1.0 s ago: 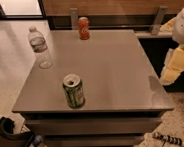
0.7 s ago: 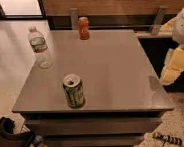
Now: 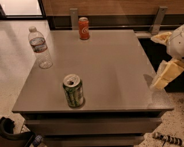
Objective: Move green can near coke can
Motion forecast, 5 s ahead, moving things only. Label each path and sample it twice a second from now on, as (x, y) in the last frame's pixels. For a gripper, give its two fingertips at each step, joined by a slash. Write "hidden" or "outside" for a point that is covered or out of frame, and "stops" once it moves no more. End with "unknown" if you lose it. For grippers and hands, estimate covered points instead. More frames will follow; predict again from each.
white robot gripper with yellow fingers: (152, 89)/(152, 39) (136, 92)/(137, 44) (124, 93)/(125, 46) (116, 93)/(118, 46) (112, 96)/(113, 49) (97, 101)/(99, 56) (84, 108)/(86, 62) (74, 109)/(76, 69) (65, 101)/(71, 77) (64, 98)/(70, 78) (64, 98)/(69, 78)

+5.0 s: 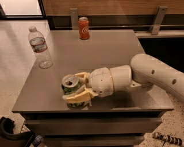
green soda can: (72, 91) (77, 73) (85, 52) (94, 33) (102, 23) (107, 20) (106, 20) (102, 23) (100, 28) (100, 31) (102, 33)
white robot gripper with yellow fingers: (64, 98)/(69, 78) (69, 78)/(74, 61) (77, 55)/(82, 39) (87, 34)/(92, 22) (94, 24)/(100, 14) (99, 20)/(105, 11) (98, 19)/(104, 11) (95, 23)/(100, 15) (93, 27)/(99, 20) (94, 31)/(100, 24) (95, 33)/(101, 26)

